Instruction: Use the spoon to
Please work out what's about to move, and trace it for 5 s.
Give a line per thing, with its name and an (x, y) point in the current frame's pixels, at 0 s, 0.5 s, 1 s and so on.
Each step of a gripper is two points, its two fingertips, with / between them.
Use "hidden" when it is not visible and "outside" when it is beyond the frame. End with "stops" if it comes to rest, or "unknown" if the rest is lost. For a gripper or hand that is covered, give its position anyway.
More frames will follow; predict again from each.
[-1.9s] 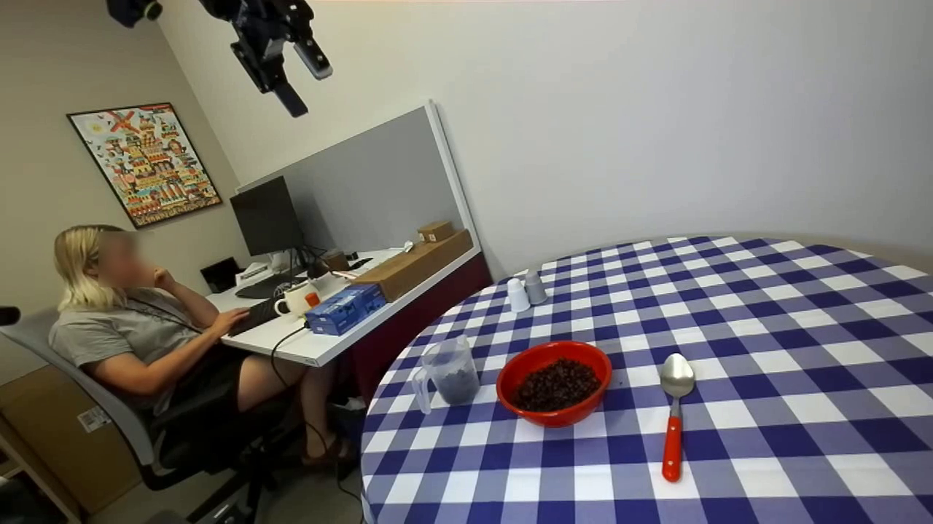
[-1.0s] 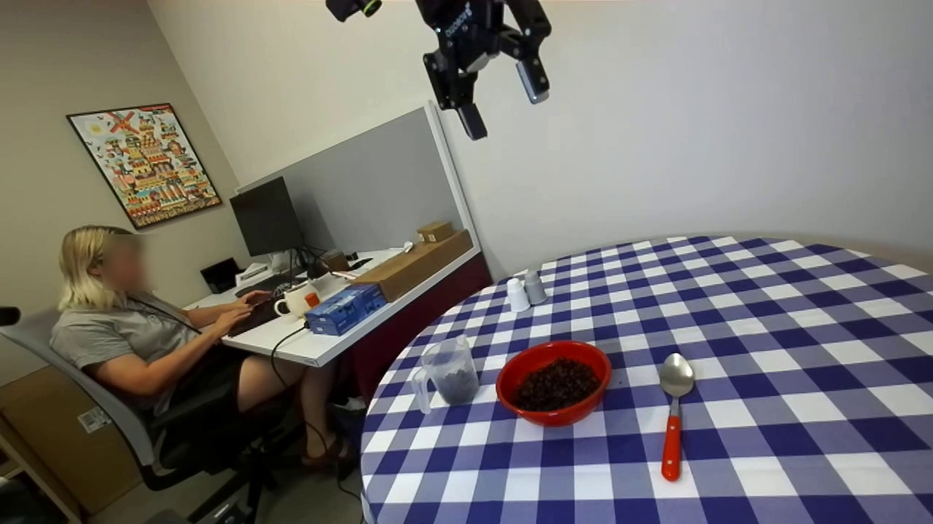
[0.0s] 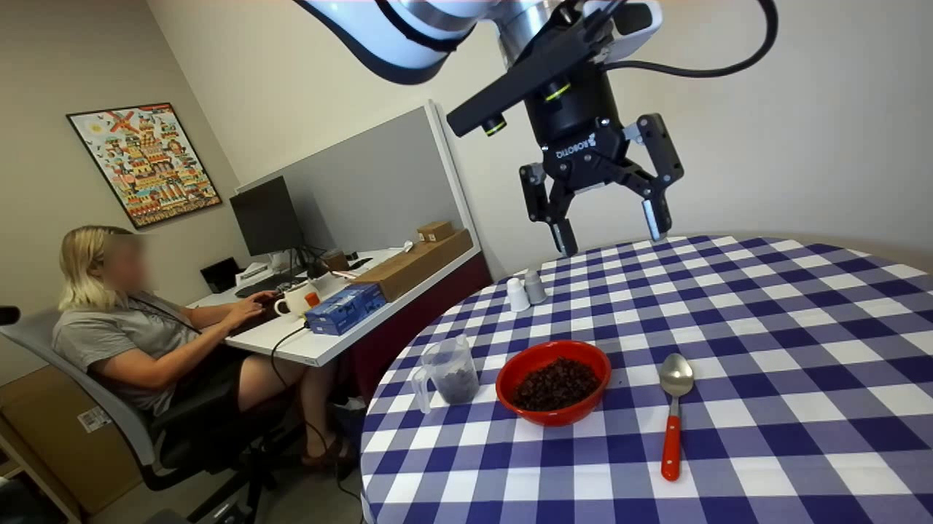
metal spoon with red handle: (674, 412) (674, 412) (674, 412) (674, 412) (674, 412) (674, 412) (674, 412) (678, 402) (685, 385) (683, 364) (644, 327)
gripper: (660, 240)/(577, 257) (676, 290)/(592, 296) (665, 317)/(583, 321) (707, 373)/(614, 368) (723, 424)/(630, 416) (726, 440)/(639, 433) (718, 458)/(652, 452) (696, 454)/(677, 453) (696, 453)/(678, 452) (718, 390)/(701, 392) (704, 325)/(691, 335)

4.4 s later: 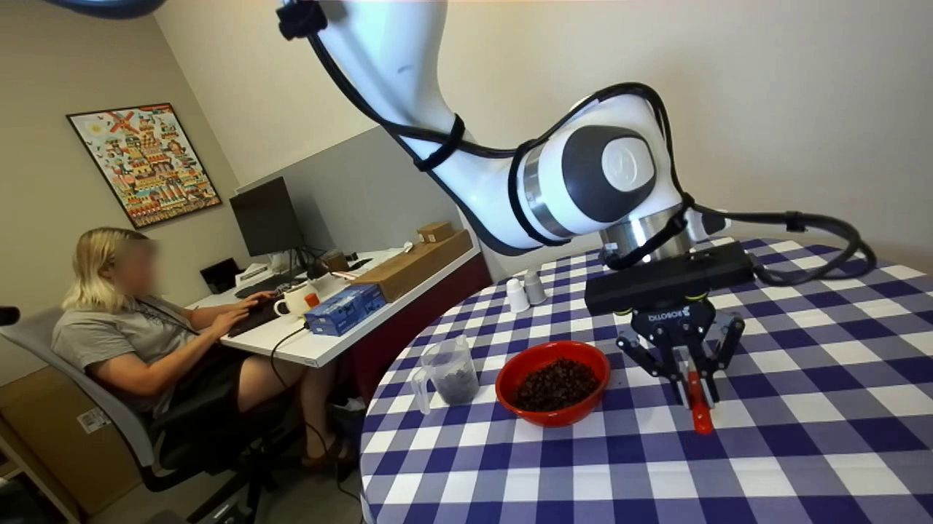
metal spoon with red handle: (691, 371) (652, 335) (612, 298) (595, 301) (588, 307) (602, 311) (617, 316) (609, 338) (596, 348) (579, 363) (561, 378)
gripper: (710, 407)/(692, 408) (716, 335)/(701, 343) (644, 306)/(635, 316) (620, 288)/(616, 299) (611, 289)/(612, 300) (632, 291)/(634, 303) (644, 296)/(645, 308) (636, 316)/(636, 330) (623, 323)/(624, 337) (601, 342)/(602, 356) (590, 374)/(588, 388)

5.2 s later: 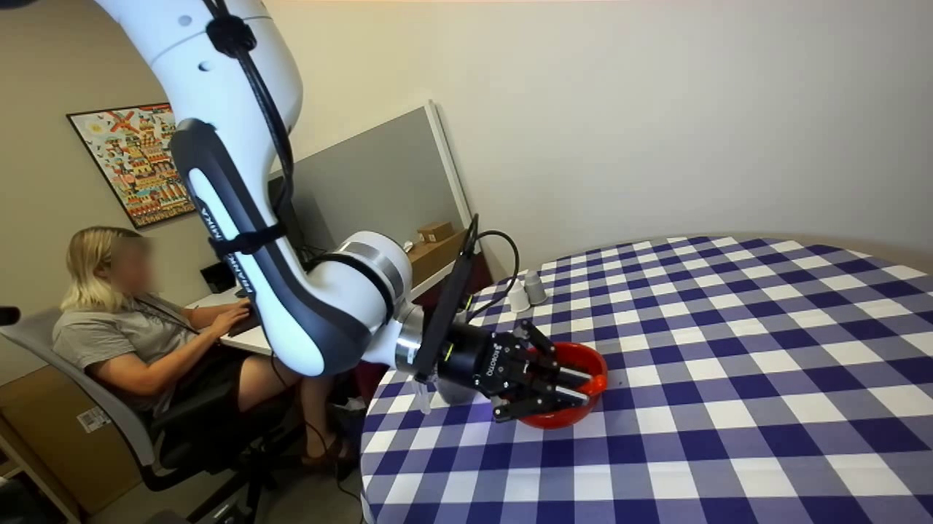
gripper: (588, 381)/(585, 396) (584, 394)/(580, 409) (590, 397)/(584, 411) (596, 400)/(588, 412) (594, 410)/(584, 422) (588, 416)/(577, 426) (588, 416)/(575, 425) (586, 421)/(572, 428) (583, 425)/(568, 431) (584, 426)/(569, 431) (569, 399)/(554, 404)

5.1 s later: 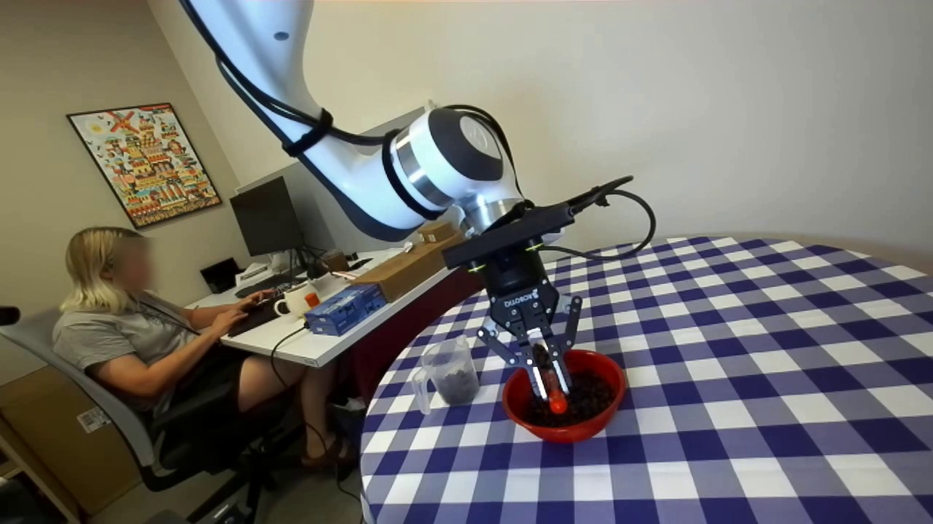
metal spoon with red handle: (547, 368) (515, 349) (484, 329) (466, 327) (456, 330) (455, 331) (454, 334) (450, 333) (510, 327) (602, 320) (684, 337)
gripper: (567, 394)/(552, 399) (542, 362)/(528, 367) (507, 348)/(495, 354) (487, 344)/(476, 351) (477, 343)/(466, 351) (482, 342)/(473, 352) (484, 336)/(477, 347) (477, 332)/(471, 343) (515, 312)/(508, 323) (600, 322)/(587, 331) (708, 364)/(689, 370)

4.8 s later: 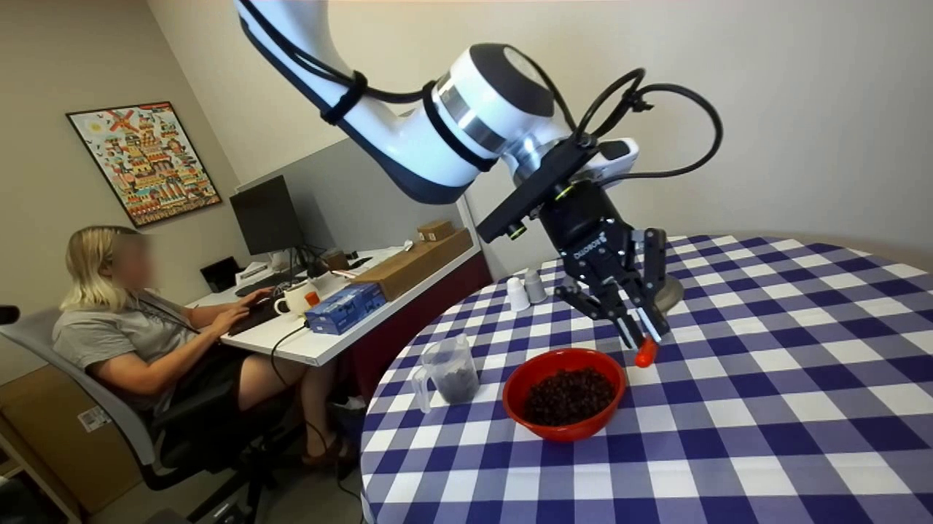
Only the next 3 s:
metal spoon with red handle: (657, 316) (725, 369) (755, 404) (743, 406) stops
gripper: (662, 342)/(646, 350) (763, 409)/(741, 412) (778, 448)/(756, 449) (761, 450)/(740, 448) (778, 442)/(722, 435) (775, 292)/(687, 302) (643, 261)/(577, 274)

